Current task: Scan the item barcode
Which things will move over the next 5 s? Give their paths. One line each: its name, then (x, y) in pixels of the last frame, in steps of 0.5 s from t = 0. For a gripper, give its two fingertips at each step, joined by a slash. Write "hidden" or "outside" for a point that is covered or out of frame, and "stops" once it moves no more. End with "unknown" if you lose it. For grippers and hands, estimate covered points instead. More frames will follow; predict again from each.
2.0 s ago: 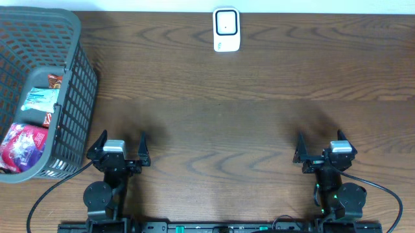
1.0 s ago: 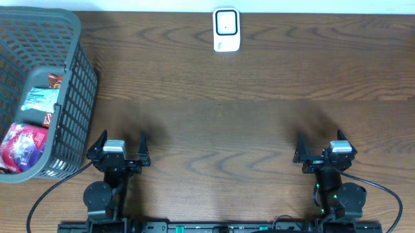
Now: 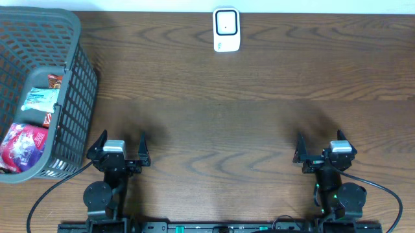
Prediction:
pink and purple pack: (23, 148) (23, 148) (23, 148) (23, 148) (23, 148) (23, 148) (23, 147) (25, 138) (54, 121) (119, 111) (183, 100)
left gripper: (105, 130)/(143, 133) (123, 124)/(160, 135) (80, 102)/(132, 107) (31, 16)/(52, 44) outside (34, 93)/(31, 111) (45, 117)/(32, 132) (38, 120)/(25, 130) (55, 105)/(48, 116) (117, 97)/(119, 106) (179, 89)/(191, 95)

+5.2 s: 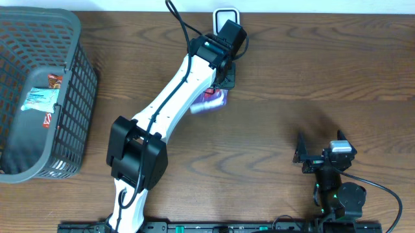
pink and purple pack: (209, 96) (220, 99) (220, 99) (220, 99) (220, 99) (220, 99) (220, 99) (220, 99) (220, 99) (220, 99) (232, 99)
teal wipes packet: (41, 100) (41, 100) (41, 100) (41, 100) (41, 100) (43, 101) (44, 100) (82, 92) (129, 82) (177, 72) (197, 88)
left gripper: (204, 85)/(219, 91) (182, 19)/(183, 47) (46, 44)/(49, 66) (38, 94)/(29, 114) (51, 102)/(43, 120) (54, 93)/(44, 107) (53, 91)/(44, 104) (90, 85)/(82, 98) (136, 77)/(130, 90) (181, 70)/(178, 83) (205, 82)/(200, 100)

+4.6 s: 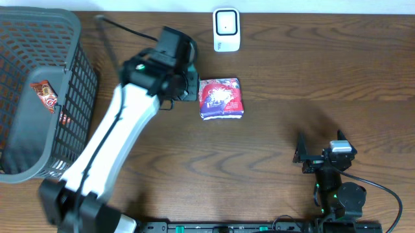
pink and purple pack: (220, 99) (235, 99) (243, 99) stops
teal wipes packet: (186, 70) (200, 92) (208, 106) stops
red-brown candy bar: (52, 102) (52, 102) (52, 102) (52, 102) (52, 102) (52, 102) (58, 99) (62, 98) (54, 91) (44, 81) (26, 67)
left gripper: (191, 69)/(188, 82) (208, 86)/(203, 104) (191, 93)/(182, 114) (121, 85)/(109, 106) (50, 77)/(35, 97) (50, 91)/(39, 108) (56, 92)/(49, 104) (58, 84)/(52, 94) (56, 81)/(49, 90) (53, 80)/(46, 89) (36, 69)/(29, 77)

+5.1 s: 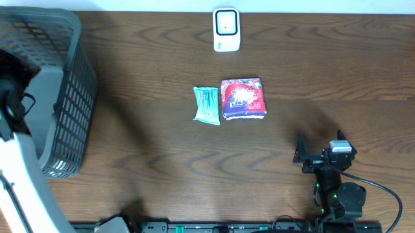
red-brown candy bar: (19, 63) (172, 50) (182, 82) (181, 90) (180, 98) stops
left gripper: (29, 63)/(22, 71) (174, 54)/(169, 62) (187, 85)/(178, 87) (145, 60)/(143, 72) (102, 35)/(109, 57) (83, 57)/(83, 79) (64, 80)/(58, 102) (45, 102)/(32, 124) (49, 118)/(40, 135) (44, 129)/(30, 142) (43, 131)/(30, 142)

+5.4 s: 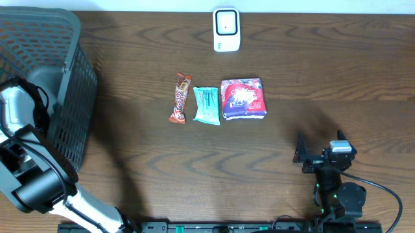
small orange packet: hidden hidden hidden (48, 131) (98, 112) (149, 93) (168, 89) (166, 96) (164, 102) stops
left gripper: (43, 132)/(30, 142) (43, 130)/(30, 139) (44, 127)/(31, 136) (54, 122)/(41, 129) (106, 104)/(92, 108) (157, 86)/(142, 87) (177, 82)/(161, 82) (176, 86)/(158, 86) (167, 82)/(155, 86) (137, 51)/(149, 76) (137, 52)/(149, 77)

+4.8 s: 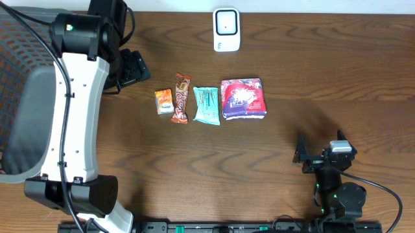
pink and purple pack: (243, 99) (243, 99) (243, 99) (243, 99) (243, 99) (243, 99) (243, 99) (243, 99) (271, 92) (300, 85) (322, 79)
right gripper: (301, 133)/(340, 129) (301, 133)/(340, 129) (301, 133)/(340, 129) (299, 131)/(335, 125) (297, 129)/(327, 117) (286, 122)/(306, 111) (274, 114)/(282, 106) (261, 106)/(257, 102) (279, 99)/(278, 94) (297, 92)/(299, 85) (311, 87)/(315, 79)

